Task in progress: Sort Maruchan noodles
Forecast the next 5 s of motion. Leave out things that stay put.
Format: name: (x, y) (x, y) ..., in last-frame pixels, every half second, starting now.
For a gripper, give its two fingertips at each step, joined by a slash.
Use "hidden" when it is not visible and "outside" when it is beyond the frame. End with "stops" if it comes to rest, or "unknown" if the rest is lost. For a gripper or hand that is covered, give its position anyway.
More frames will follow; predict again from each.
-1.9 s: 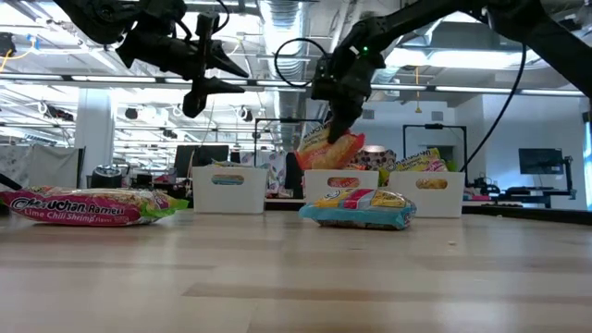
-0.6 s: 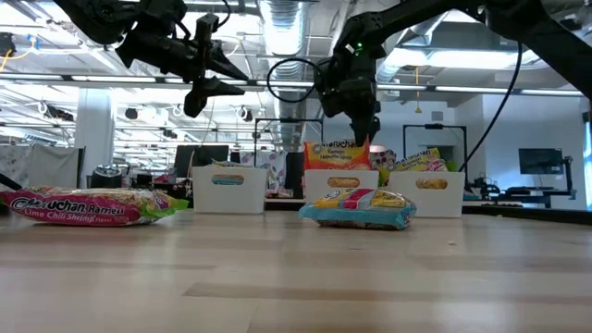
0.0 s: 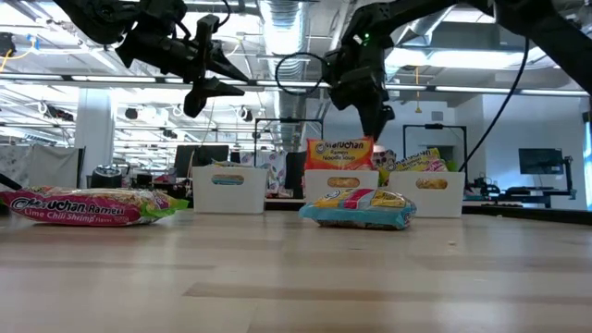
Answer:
green and pink lime chili shrimp ramen packet: (91, 206) (91, 206) (91, 206) (91, 206) (91, 206) (91, 206) (89, 206) (86, 204) (113, 197) (140, 191) (171, 181)
robot's left gripper: (245, 91)/(247, 80) (244, 94)/(247, 84) (241, 90)/(243, 78) (226, 71)/(225, 55) (186, 118)/(189, 103) (161, 150)/(161, 140) (147, 184)/(148, 175) (122, 214)/(124, 203) (139, 194)/(139, 194) (177, 160)/(177, 160) (212, 128)/(212, 128)
robot's right gripper: (371, 136)/(377, 143) (372, 120)/(378, 128) (367, 111)/(373, 122) (366, 94)/(372, 107) (380, 71)/(385, 89) (372, 61)/(377, 82) (360, 61)/(367, 81) (360, 62)/(367, 82) (340, 61)/(348, 82) (366, 51)/(367, 76) (396, 43)/(385, 72)

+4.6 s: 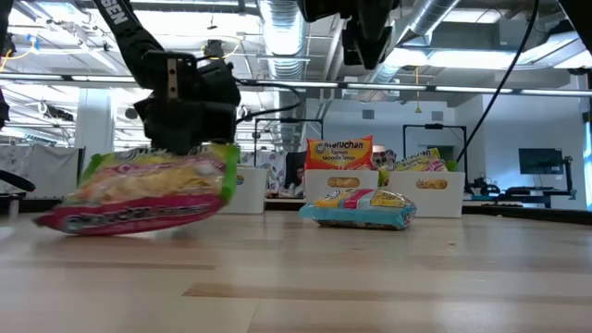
green and pink lime chili shrimp ramen packet: (145, 190) (178, 179) (211, 169) (224, 166) (225, 168) (225, 168) (224, 168) (225, 169) (233, 169) (251, 169) (274, 169)
robot's left gripper: (187, 152)/(187, 152) (219, 122)/(219, 122) (234, 111)/(234, 111) (236, 114)/(236, 114) (239, 117)/(239, 117) (238, 117)/(238, 117) (238, 117)/(238, 117) (238, 116)/(238, 116) (246, 117)/(246, 117) (261, 116)/(261, 116) (270, 127)/(271, 122)
robot's right gripper: (375, 45)/(372, 72) (392, 48)/(380, 75) (377, 68)/(367, 90) (450, 89)/(437, 110) (427, 115)/(420, 132) (405, 156)/(394, 172) (328, 96)/(317, 113) (289, 119)/(283, 134) (278, 110)/(272, 127) (281, 125)/(279, 133) (295, 138)/(295, 139)

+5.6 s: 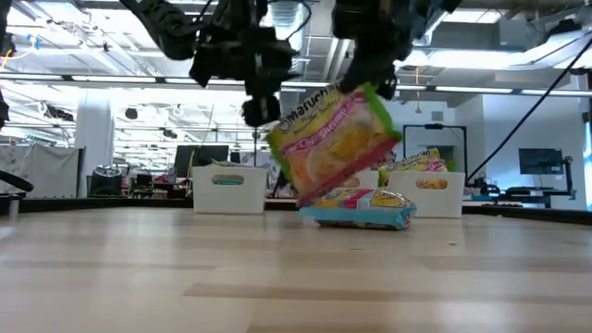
green and pink lime chili shrimp ramen packet: (333, 143) (403, 130) (426, 125) (421, 151) (419, 162) (418, 163) (418, 164) (418, 164) (417, 167) stops
robot's left gripper: (300, 71)/(299, 54) (313, 43)/(311, 28) (317, 63)/(316, 49) (315, 80)/(316, 69) (314, 84)/(316, 73) (311, 86)/(313, 76) (311, 86)/(313, 76) (311, 87)/(313, 76) (311, 87)/(313, 77) (310, 88)/(313, 78) (308, 75)/(309, 63)
robot's right gripper: (343, 94)/(343, 94) (410, 94)/(410, 94) (430, 93)/(430, 93) (426, 121)/(426, 121) (419, 143)/(419, 143) (429, 144)/(430, 145) (431, 117)/(437, 122) (431, 140)/(437, 145) (432, 173)/(438, 175) (435, 161)/(440, 164) (423, 124)/(427, 132)

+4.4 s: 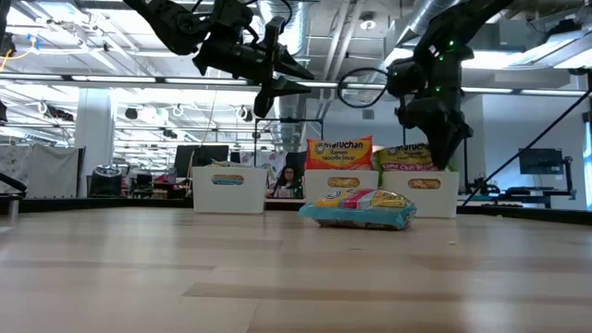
light blue ramen packet: (359, 209) (359, 209) (359, 209) (359, 209) (359, 209) (359, 209) (359, 209) (359, 209) (359, 209) (386, 211) (376, 211)
robot's left gripper: (310, 88)/(313, 78) (310, 84)/(311, 73) (303, 51)/(302, 38) (291, 50)/(289, 34) (297, 80)/(297, 62) (301, 96)/(306, 76) (313, 152)/(324, 134) (332, 195)/(347, 177) (332, 201)/(349, 184) (335, 240)/(350, 226) (337, 224)/(337, 224)
robot's right gripper: (435, 168)/(440, 170) (426, 131)/(431, 138) (424, 114)/(428, 128) (425, 99)/(436, 120) (434, 92)/(450, 114) (418, 87)/(427, 111) (417, 78)/(416, 101) (425, 87)/(421, 107) stops

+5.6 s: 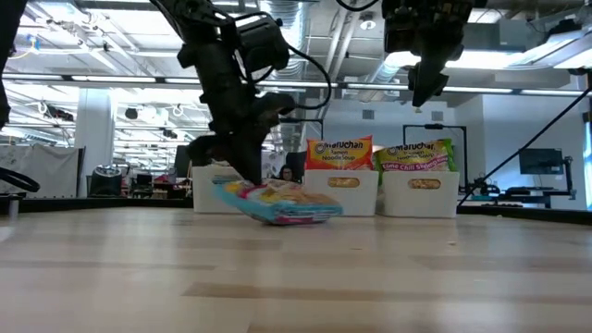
light blue ramen packet: (278, 202) (266, 196) (234, 178) (218, 205) (218, 205) (218, 205) (221, 205) stops
robot's left gripper: (258, 184)/(258, 184) (251, 173)/(251, 173) (233, 149)/(233, 149) (228, 141)/(228, 141) (216, 141)/(217, 139) (190, 155)/(200, 147) (176, 183)/(188, 177) (187, 200)/(199, 193) (186, 201)/(197, 194) stops
robot's right gripper: (418, 87)/(413, 106) (409, 85)/(402, 103) (374, 70)/(368, 87) (361, 63)/(358, 81) (356, 59)/(355, 79) (354, 64)/(354, 83) (348, 99)/(350, 117) (341, 105)/(344, 123) (293, 126)/(306, 149) (267, 160)/(284, 185) (259, 178)/(278, 201)

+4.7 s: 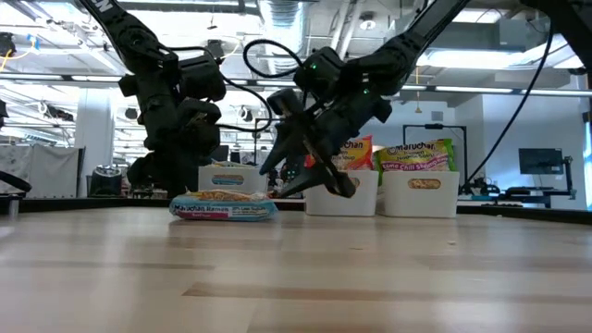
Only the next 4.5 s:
light blue ramen packet: (224, 205) (224, 205) (229, 205) (235, 205) (239, 206) (233, 206) (233, 205) (232, 195) (232, 165) (238, 139)
robot's left gripper: (185, 198)/(194, 190) (185, 199)/(194, 190) (195, 192)/(203, 181) (199, 194)/(208, 184) (191, 206)/(201, 196) (200, 203)/(209, 192) (196, 212)/(205, 199) (194, 195)/(201, 182) (194, 154)/(200, 140) (202, 130)/(207, 117)
robot's right gripper: (261, 169)/(279, 194) (260, 179)/(279, 202) (258, 178)/(277, 200) (262, 185)/(282, 206) (265, 190)/(287, 210) (249, 198)/(271, 221) (256, 204)/(264, 212) (258, 198)/(259, 199) (258, 165)/(258, 166) (257, 123)/(257, 124)

